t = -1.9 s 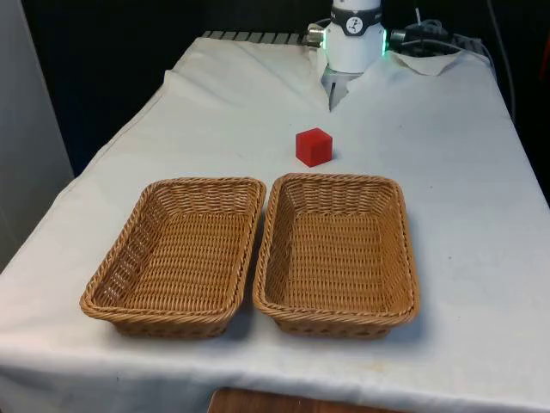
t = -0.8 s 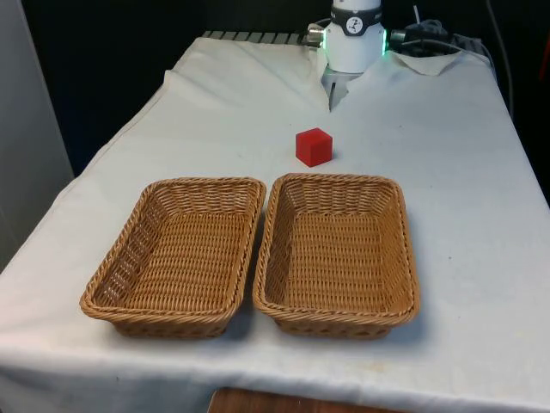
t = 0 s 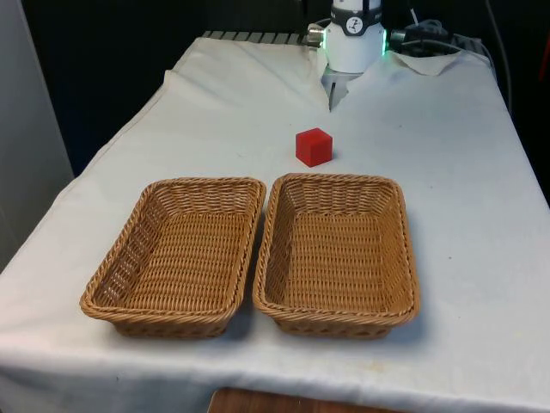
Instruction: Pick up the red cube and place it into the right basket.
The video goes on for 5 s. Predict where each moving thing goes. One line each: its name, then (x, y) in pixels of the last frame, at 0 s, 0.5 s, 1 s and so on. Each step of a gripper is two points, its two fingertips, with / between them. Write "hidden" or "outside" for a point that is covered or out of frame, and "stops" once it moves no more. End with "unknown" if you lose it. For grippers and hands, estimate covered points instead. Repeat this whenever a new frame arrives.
red cube: (314, 147) (314, 147) (314, 147) (314, 147) (314, 147) (314, 147) (314, 147) (314, 147) (311, 147) (303, 137) (293, 121)
black two-finger gripper: (305, 15)/(366, 15) (307, 38)/(364, 41) (310, 58)/(364, 63) (310, 79)/(361, 87) (306, 100)/(352, 111) (302, 115)/(344, 130) (297, 130)/(336, 148) (295, 139)/(328, 157) (297, 140)/(322, 157) (291, 131)/(315, 147) (280, 114)/(306, 131)

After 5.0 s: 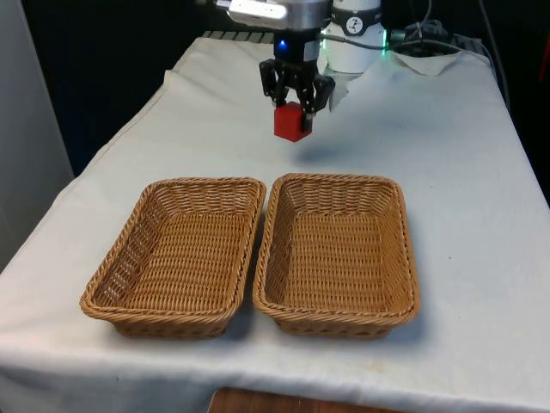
red cube: (293, 121) (284, 109) (277, 103) (270, 108) (261, 117) (253, 125) (238, 146) (215, 165) (187, 183) (185, 196) (183, 208)
black two-finger gripper: (280, 114)/(306, 131) (270, 103)/(298, 118) (262, 98)/(292, 112) (254, 103)/(286, 117) (244, 112)/(277, 126) (236, 120)/(271, 133) (221, 142)/(255, 155) (198, 162)/(233, 175) (171, 180)/(206, 193) (167, 180)/(210, 192) (162, 180)/(213, 191)

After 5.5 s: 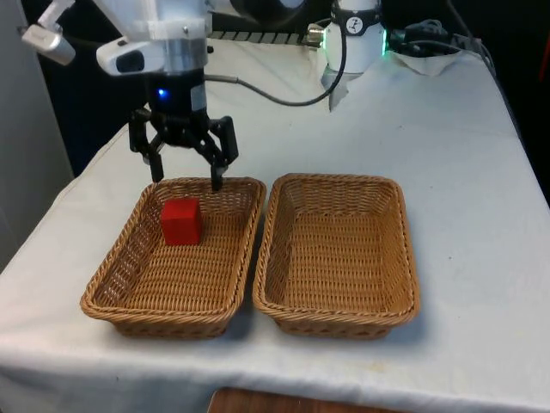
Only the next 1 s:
black two-finger gripper: (158, 181)/(217, 190) (182, 152)/(244, 160) (207, 124)/(271, 129)

